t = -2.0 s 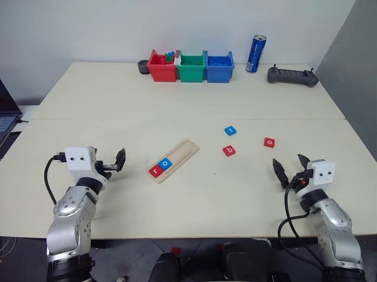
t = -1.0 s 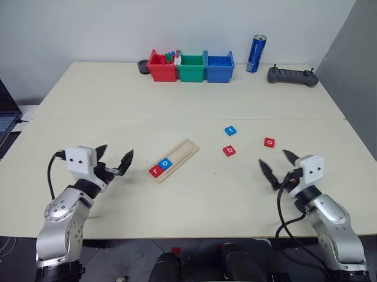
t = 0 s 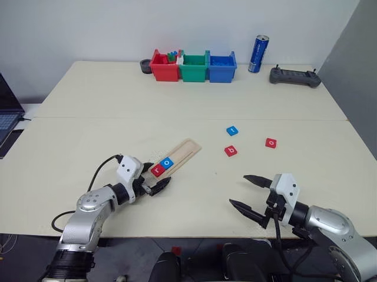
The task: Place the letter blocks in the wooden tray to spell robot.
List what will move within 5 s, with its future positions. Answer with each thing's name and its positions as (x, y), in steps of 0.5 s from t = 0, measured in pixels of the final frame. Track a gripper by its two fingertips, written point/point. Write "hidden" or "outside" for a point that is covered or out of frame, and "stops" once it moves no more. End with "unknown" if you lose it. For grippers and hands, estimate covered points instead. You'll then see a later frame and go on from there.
wooden tray: (176, 160) (182, 167) (188, 174) (200, 182) (204, 191) stops
red letter r block: (158, 170) (162, 175) (166, 181) (177, 180) (181, 186) stops
blue letter o block: (167, 163) (173, 169) (178, 176) (190, 179) (194, 187) stops
left gripper: (154, 164)/(171, 177) (161, 167)/(174, 184) (168, 171)/(177, 190) (183, 171)/(184, 193) (188, 177)/(185, 200) (188, 176)/(186, 200) (183, 170)/(181, 196) (174, 163)/(176, 189) (166, 160)/(173, 185) (159, 157)/(170, 182) (162, 156)/(171, 181)
right gripper: (229, 200)/(243, 176) (228, 205)/(239, 178) (226, 209)/(234, 180) (243, 216)/(251, 186) (255, 209)/(265, 182) (254, 205)/(263, 177) (251, 199)/(260, 171) (253, 184)/(267, 162) (258, 173)/(276, 157) (263, 162)/(285, 152) (265, 157)/(288, 147)

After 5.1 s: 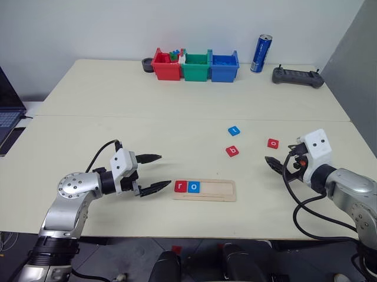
red letter b block: (232, 151) (232, 151) (230, 150) (230, 151) (236, 154) (257, 170) (257, 182) (256, 183) (257, 183) (239, 186) (211, 187)
left gripper: (162, 156)/(171, 181) (163, 154)/(173, 179) (159, 156)/(170, 179) (158, 164)/(164, 190) (159, 170)/(164, 197) (169, 175)/(170, 205) (178, 174)/(177, 204) (183, 173)/(183, 203) (180, 177)/(179, 207) (166, 180)/(164, 209) (164, 180)/(163, 209)
right gripper: (265, 156)/(288, 146) (258, 156)/(280, 145) (240, 155)/(259, 142) (228, 156)/(242, 145) (231, 158)/(240, 150) (253, 174)/(263, 167) (249, 183)/(264, 176) (249, 185)/(262, 164) (249, 196)/(254, 175) (236, 193)/(237, 179) (207, 193)/(210, 180)

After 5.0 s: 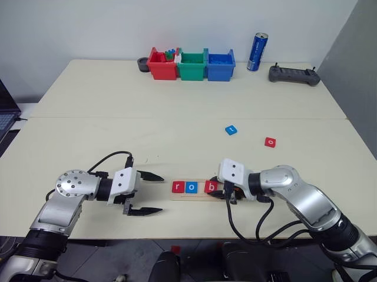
red letter b block: (211, 187) (209, 187) (207, 187) (205, 187) (204, 187) (202, 187) (202, 187) (200, 187) stops
left gripper: (164, 180)/(163, 209) (163, 183)/(162, 213) (161, 187)/(159, 216) (161, 187)/(160, 217) (162, 182)/(161, 212) (162, 183)/(160, 212) (160, 184)/(159, 213) (160, 183)/(160, 212) (163, 181)/(162, 210) (165, 179)/(164, 208) (167, 178)/(167, 207)
right gripper: (207, 193)/(210, 180) (203, 194)/(207, 175) (199, 194)/(204, 168) (210, 191)/(211, 182) (211, 190)/(211, 188) (206, 187)/(206, 184) (209, 186)/(209, 184) (206, 187)/(206, 185) (225, 173)/(230, 168) (253, 151)/(267, 142) (257, 150)/(271, 142)

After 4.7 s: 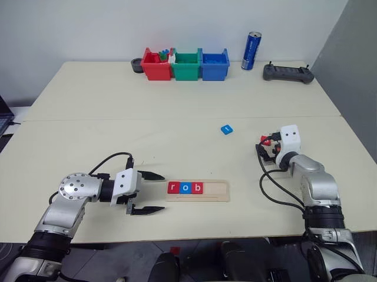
red letter o block: (266, 141) (265, 151) (255, 171) (254, 174) (253, 177) (250, 175) (251, 178) (253, 182) (251, 183) (250, 183) (241, 183)
left gripper: (165, 179)/(165, 207) (169, 178)/(168, 207) (172, 177)/(171, 206) (174, 175)/(172, 205) (175, 173)/(174, 203) (175, 174)/(174, 204) (174, 175)/(173, 204) (171, 175)/(170, 204) stops
right gripper: (256, 145)/(272, 135) (258, 153)/(270, 146) (251, 177)/(260, 168) (247, 182)/(256, 168) (243, 187)/(251, 168) (244, 183)/(251, 169) (249, 184)/(256, 177) (248, 177)/(265, 169) (247, 176)/(263, 166) (247, 185)/(253, 174) (239, 190)/(240, 177)

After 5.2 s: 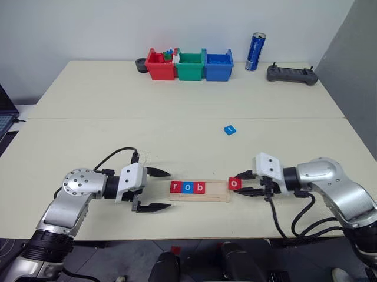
red letter o block: (234, 184) (214, 186) (213, 188) (212, 188) (212, 188) (210, 188) (208, 187) (207, 187) stops
blue letter t block: (230, 130) (230, 130) (230, 130) (230, 130) (230, 130) (230, 130) (230, 130) (229, 130) (226, 130) (222, 130) (245, 172)
right gripper: (233, 190)/(234, 177) (213, 192)/(214, 179) (211, 199)/(213, 178) (213, 200)/(215, 179) (217, 195)/(218, 185) (216, 186)/(218, 183) (216, 172)/(221, 161) (216, 152)/(227, 138) (218, 137)/(229, 127) (219, 134)/(227, 127) (242, 177)/(251, 171)

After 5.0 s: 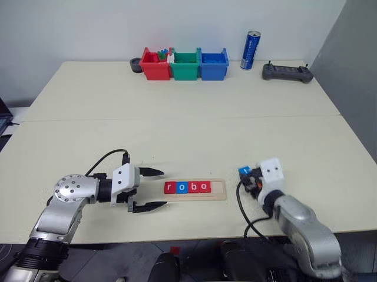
blue letter t block: (245, 172) (252, 185) (252, 185) (252, 185) (250, 186) (223, 185) (218, 186) stops
left gripper: (164, 173)/(167, 202) (158, 177)/(159, 206) (161, 175)/(162, 204) (164, 175)/(164, 204) (168, 173)/(168, 203) (163, 174)/(164, 203) (163, 172)/(164, 202) (162, 175)/(164, 204) (158, 179)/(160, 208) stops
right gripper: (242, 177)/(251, 171) (243, 186)/(259, 180) (242, 191)/(256, 176) (247, 199)/(250, 173) (245, 192)/(247, 180) (220, 192)/(223, 179) (216, 193)/(218, 179) (215, 193)/(218, 175) (216, 193)/(220, 168) (218, 191)/(220, 179) (219, 190)/(220, 187)

